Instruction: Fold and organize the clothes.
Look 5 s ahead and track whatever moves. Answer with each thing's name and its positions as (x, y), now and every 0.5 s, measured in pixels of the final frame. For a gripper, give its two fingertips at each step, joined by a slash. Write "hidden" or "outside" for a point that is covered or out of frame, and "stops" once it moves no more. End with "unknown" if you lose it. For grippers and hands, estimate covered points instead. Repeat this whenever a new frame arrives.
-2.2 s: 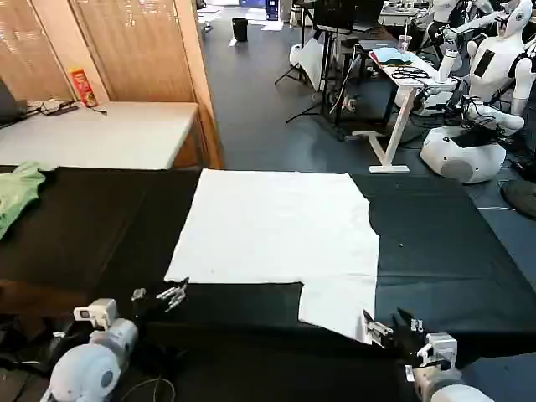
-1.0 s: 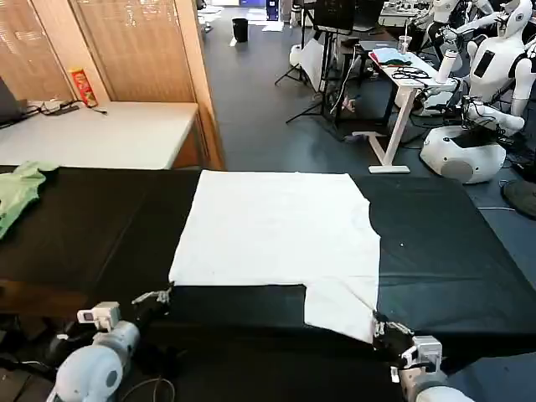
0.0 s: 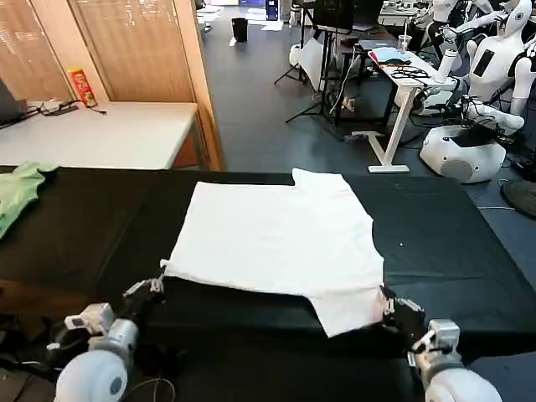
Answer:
white t-shirt: (285, 245) (280, 230) (279, 228) (279, 228) (279, 228) (275, 234) (272, 246) (271, 258) (271, 263) stops
left gripper: (162, 268)/(166, 266) (167, 254)/(170, 253) (173, 240)/(176, 240) (158, 244)/(183, 243) (165, 257)/(183, 255) (166, 267)/(171, 265) (147, 284)/(163, 281) (125, 307)/(161, 304) (127, 281)/(167, 278) (147, 223)/(178, 222) (170, 209)/(193, 209)
right gripper: (380, 286)/(384, 286) (373, 248)/(376, 248) (361, 238)/(364, 238) (357, 256)/(381, 252) (360, 274)/(379, 271) (370, 283)/(376, 282) (373, 297)/(384, 295) (370, 316)/(393, 312) (363, 285)/(392, 278) (353, 219)/(383, 210) (328, 192)/(352, 188)

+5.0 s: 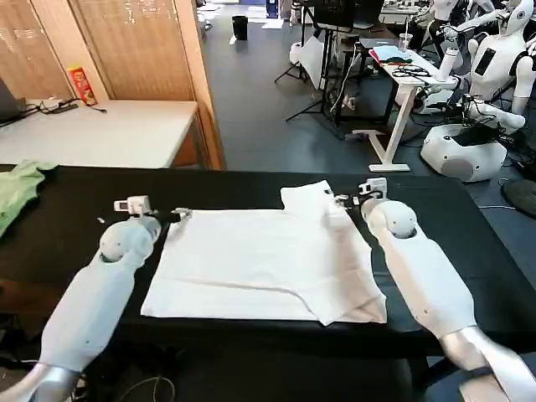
white t-shirt: (271, 263) (271, 263) (271, 262) (270, 261) (267, 266) (266, 277) stops
left gripper: (170, 209)/(193, 209) (172, 209)/(188, 210) (175, 210)/(183, 211) (174, 209)/(177, 211) (163, 219)/(165, 221) (155, 251)/(158, 252) (153, 275)/(157, 274) (134, 263)/(166, 264) (141, 254)/(174, 254) (158, 255)/(167, 254) (164, 246)/(167, 245)
right gripper: (328, 192)/(352, 188) (328, 193)/(345, 190) (328, 195)/(337, 192) (331, 193)/(334, 192) (351, 208)/(354, 207) (358, 251)/(362, 250) (358, 273)/(365, 271) (360, 255)/(387, 249) (349, 238)/(379, 235) (352, 239)/(361, 238) (354, 242)/(358, 240)

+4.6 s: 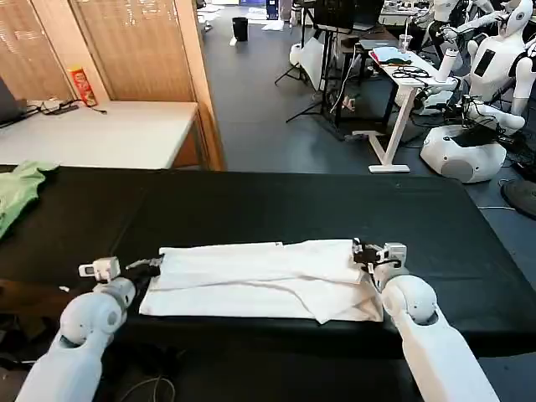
white t-shirt: (265, 281) (263, 279) (263, 279) (263, 279) (264, 279) (247, 278) (240, 278) (238, 278) (256, 279) stops
left gripper: (162, 255)/(165, 255) (164, 244)/(167, 243) (131, 243)/(165, 246) (141, 270)/(175, 270) (162, 271)/(171, 268) (141, 270)/(144, 268) (181, 268)/(185, 266) (229, 267)/(233, 265) (290, 267)/(296, 266) (296, 260)/(312, 264) (221, 240)/(255, 246)
right gripper: (353, 240)/(358, 239) (354, 242)/(358, 240) (348, 244)/(379, 242) (360, 248)/(392, 245) (359, 249)/(391, 245) (360, 249)/(392, 245) (365, 253)/(398, 251) (370, 257)/(403, 256) (368, 259)/(402, 259) (354, 260)/(387, 255) (307, 258)/(334, 249)

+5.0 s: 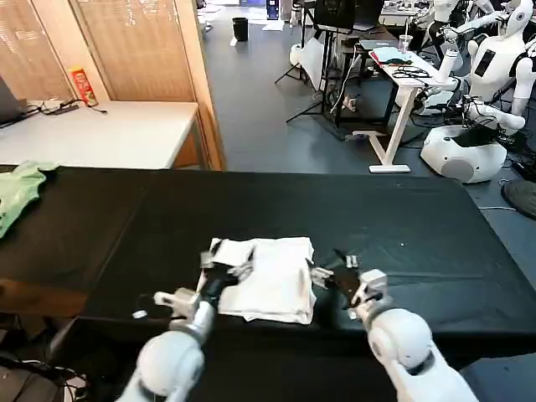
white t-shirt: (256, 279) (256, 279) (256, 279) (256, 279) (229, 276) (140, 253) (144, 254) (175, 263) (205, 270) (231, 269) (257, 268)
left gripper: (221, 240)/(255, 246) (198, 257)/(230, 256) (188, 267)/(215, 261) (205, 269)/(215, 265) (180, 261)/(185, 259) (110, 222)/(115, 220) (128, 224)/(144, 224) (169, 237)/(199, 242) (199, 249)/(242, 256) (186, 252)/(231, 259) (173, 256)/(221, 262)
right gripper: (307, 258)/(334, 249) (310, 251)/(340, 244) (314, 246)/(345, 241) (317, 245)/(347, 240) (319, 245)/(351, 240) (317, 247)/(348, 242) (295, 257)/(325, 252) (268, 270)/(297, 264) (252, 279)/(279, 272) (283, 273)/(306, 265) (315, 268)/(332, 258)

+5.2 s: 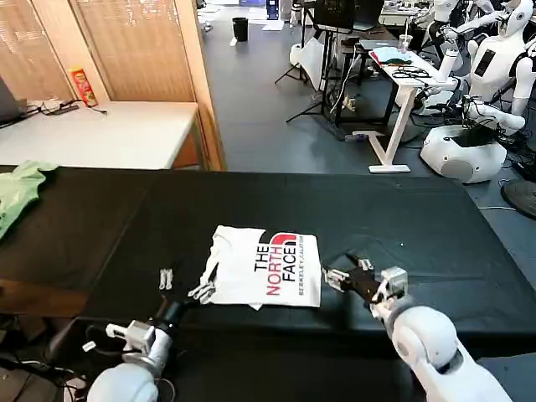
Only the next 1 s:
left gripper: (169, 257)/(218, 264) (154, 289)/(202, 299) (133, 318)/(184, 328)
right gripper: (322, 265)/(346, 253) (349, 289)/(383, 282) (362, 329)/(401, 325)

